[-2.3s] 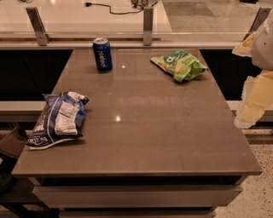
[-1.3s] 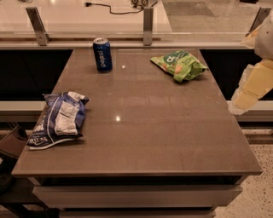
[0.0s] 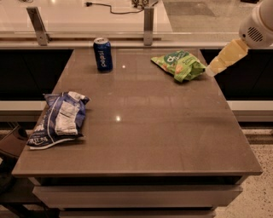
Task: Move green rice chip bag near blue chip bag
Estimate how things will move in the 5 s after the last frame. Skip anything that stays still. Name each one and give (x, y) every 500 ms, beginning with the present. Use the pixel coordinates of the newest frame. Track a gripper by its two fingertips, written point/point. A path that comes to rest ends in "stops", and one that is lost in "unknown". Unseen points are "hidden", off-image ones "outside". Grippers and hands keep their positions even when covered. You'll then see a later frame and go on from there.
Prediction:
robot gripper with yellow fingers: (209, 73)/(210, 69) (200, 71)/(202, 66) (191, 69)/(194, 64) (184, 68)/(188, 62) (181, 69)/(184, 62) (177, 69)/(181, 62) (175, 71)/(179, 63) (174, 74)/(178, 64) (173, 74)/(178, 66) (174, 74)/(177, 67) (176, 73)/(178, 68)

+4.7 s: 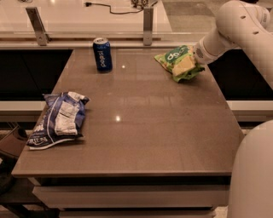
green rice chip bag: (180, 63) (181, 63) (184, 60) (187, 56) (192, 56) (191, 64) (186, 71) (171, 80) (156, 89) (141, 97) (137, 99)
robot gripper with yellow fingers: (174, 74)/(177, 68) (176, 73)/(179, 68) (180, 71)/(182, 66) (184, 69)/(186, 63) (189, 70)/(191, 65) (189, 79)/(190, 73) (184, 88)/(186, 82) (169, 99)/(171, 93) (152, 110)/(154, 103) (137, 119)/(140, 111) (132, 121)/(135, 113)

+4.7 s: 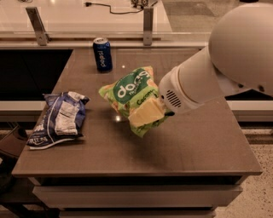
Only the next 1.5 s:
green rice chip bag: (136, 100) (138, 98) (139, 97) (140, 96)

